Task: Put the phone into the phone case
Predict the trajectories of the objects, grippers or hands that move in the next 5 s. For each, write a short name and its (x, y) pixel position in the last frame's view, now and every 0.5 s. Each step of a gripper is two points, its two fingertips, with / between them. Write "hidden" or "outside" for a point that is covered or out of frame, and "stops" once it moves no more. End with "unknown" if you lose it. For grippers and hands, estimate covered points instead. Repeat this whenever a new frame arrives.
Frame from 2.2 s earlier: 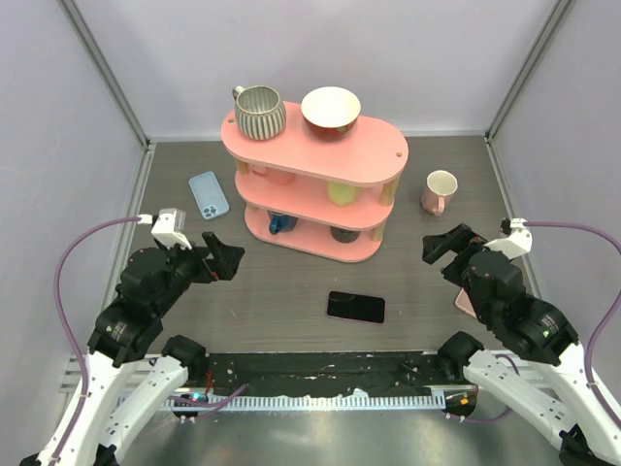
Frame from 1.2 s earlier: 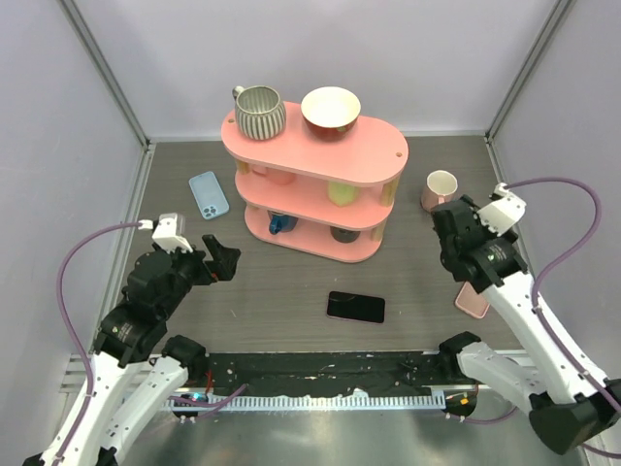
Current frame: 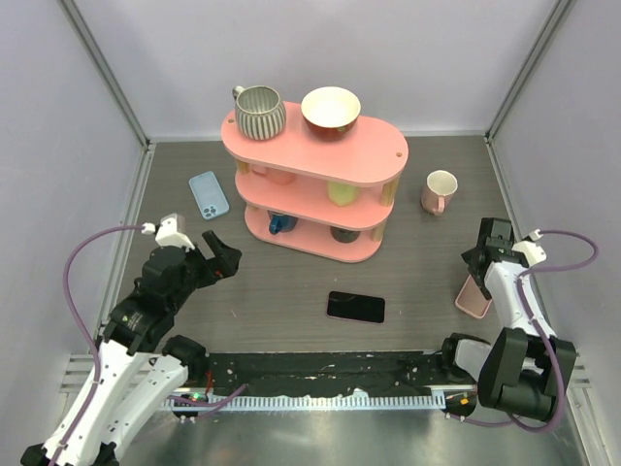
pink phone case: (478, 293) (474, 291) (451, 286) (408, 294) (370, 307) (377, 305) (383, 304) stops
black phone with purple rim: (356, 307) (356, 307) (356, 307) (350, 307) (323, 308) stops
robot's left gripper: (209, 261)/(239, 251) (209, 263)/(239, 252) (208, 263)/(238, 252) (208, 262)/(238, 252) (206, 268)/(236, 254) (200, 270)/(229, 254) (192, 269)/(223, 253) (182, 267)/(211, 253) stops
robot's right gripper: (474, 266)/(488, 291) (459, 270)/(468, 280) (438, 272)/(438, 272) (398, 286)/(399, 286) (359, 300)/(360, 300) (366, 299)/(371, 300) (350, 289)/(375, 284) (313, 309)/(333, 288) (304, 320)/(320, 295) (311, 322)/(326, 295) (315, 323)/(328, 295)

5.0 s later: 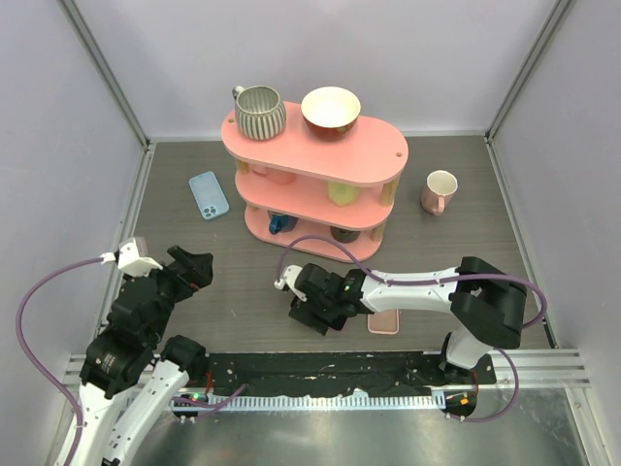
black phone with purple rim: (319, 309) (319, 309) (320, 310) (327, 314) (341, 315) (363, 303) (385, 294) (385, 299) stops
robot's left gripper: (180, 268)/(209, 253) (180, 268)/(210, 254) (181, 268)/(211, 254) (189, 265)/(218, 253) (210, 264)/(240, 256) (210, 263)/(239, 255) (210, 263)/(240, 255) (210, 263)/(239, 255) (210, 263)/(240, 255) (211, 263)/(240, 255) (217, 265)/(246, 258)
robot's right gripper: (316, 323)/(329, 295) (315, 323)/(327, 294) (312, 322)/(324, 295) (314, 320)/(329, 299) (323, 317)/(344, 301) (348, 291)/(375, 284) (376, 292)/(404, 294) (374, 296)/(401, 299) (373, 298)/(400, 300) (370, 293)/(400, 294) (405, 276)/(417, 279)

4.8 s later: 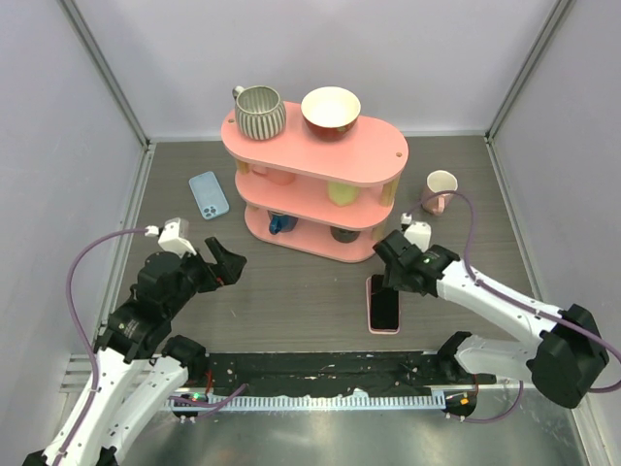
pink phone case: (383, 304) (382, 304) (371, 308) (363, 311) (328, 328) stops
black phone with purple rim: (384, 302) (383, 303) (371, 306) (363, 309) (328, 326) stops
robot's left gripper: (215, 264)/(244, 257) (217, 265)/(245, 258) (237, 271)/(261, 264) (261, 292)/(280, 284) (266, 292)/(282, 285) (273, 299)/(285, 293) (270, 298)/(284, 291) (272, 294)/(284, 288) (292, 282)/(292, 282) (304, 286)/(304, 286) (311, 294)/(311, 294)
robot's right gripper: (393, 280)/(411, 283) (401, 288)/(412, 290) (381, 290)/(395, 293) (383, 300)/(397, 302) (341, 308)/(355, 310) (350, 306)/(368, 306) (355, 356)/(357, 355) (342, 361)/(344, 360) stops

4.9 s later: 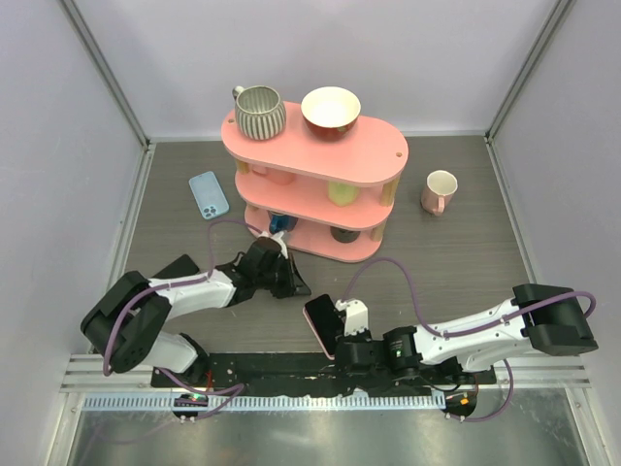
robot's left gripper: (310, 291)/(310, 291) (313, 297)/(313, 297) (303, 306)/(303, 306) (294, 301)/(297, 301) (297, 310)/(308, 306) (300, 317)/(312, 313) (300, 312)/(312, 309) (297, 314)/(310, 311) (300, 321)/(310, 319) (302, 324)/(308, 322) (304, 325)/(310, 323)
robot's right gripper: (340, 358)/(343, 357) (340, 357)/(342, 356) (342, 355)/(345, 354) (352, 321)/(356, 320) (360, 312)/(364, 311) (344, 319)/(348, 318) (333, 317)/(342, 316) (332, 319)/(351, 318) (320, 332)/(341, 329) (312, 327)/(334, 325) (314, 322)/(334, 321)

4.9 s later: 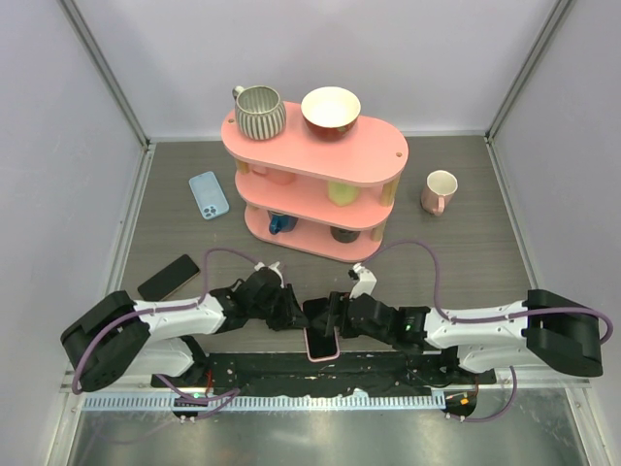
pink phone case: (320, 330) (322, 330) (319, 330) (324, 327) (324, 328) (324, 329) (325, 330) (327, 330) (329, 319) (326, 314) (323, 316)
black phone with purple rim: (320, 328) (322, 328) (319, 329) (324, 326) (324, 327) (324, 328) (324, 329) (326, 329) (329, 318) (325, 314) (322, 316)
robot's left gripper: (304, 325)/(309, 323) (303, 324)/(311, 321) (301, 323)/(308, 320) (306, 322)/(309, 320) (307, 322)/(309, 321) (307, 323)/(309, 322) (310, 322)/(313, 320) (312, 313)/(316, 312) (295, 291)/(308, 289) (310, 313)/(317, 313) (320, 317)/(320, 317)
robot's right gripper: (313, 323)/(334, 322) (318, 322)/(339, 320) (311, 328)/(334, 325) (316, 322)/(337, 321) (319, 321)/(336, 322) (318, 323)/(334, 325) (320, 322)/(329, 324) (329, 324)/(332, 325) (333, 311)/(335, 310) (328, 310)/(330, 308) (325, 312)/(326, 310)

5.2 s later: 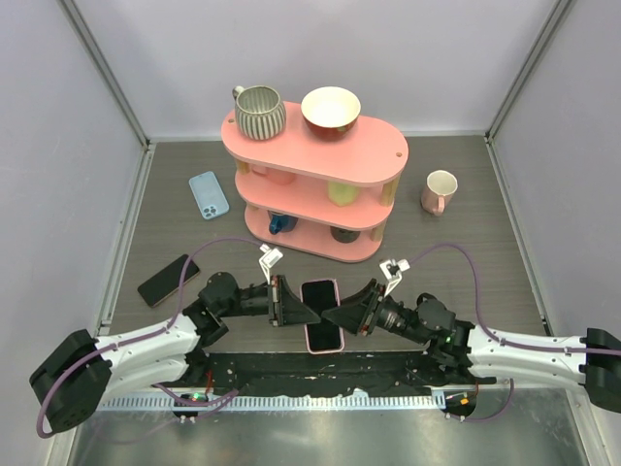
pink phone case: (322, 316) (321, 317) (321, 319) (321, 320) (320, 322) (317, 323) (315, 321) (315, 322) (315, 322) (316, 327) (318, 334)
black phone with purple rim: (321, 316) (321, 317) (321, 319) (321, 320) (320, 322) (317, 323) (315, 321) (315, 322) (315, 322) (316, 327) (318, 334)
robot's right gripper: (323, 313)/(326, 307) (324, 301)/(330, 295) (320, 297)/(326, 293) (320, 293)/(323, 291) (318, 295)/(319, 294) (319, 296)/(323, 293) (320, 291)/(320, 291) (316, 292)/(318, 291) (315, 319)/(318, 316) (321, 324)/(322, 323) (324, 333)/(324, 332)

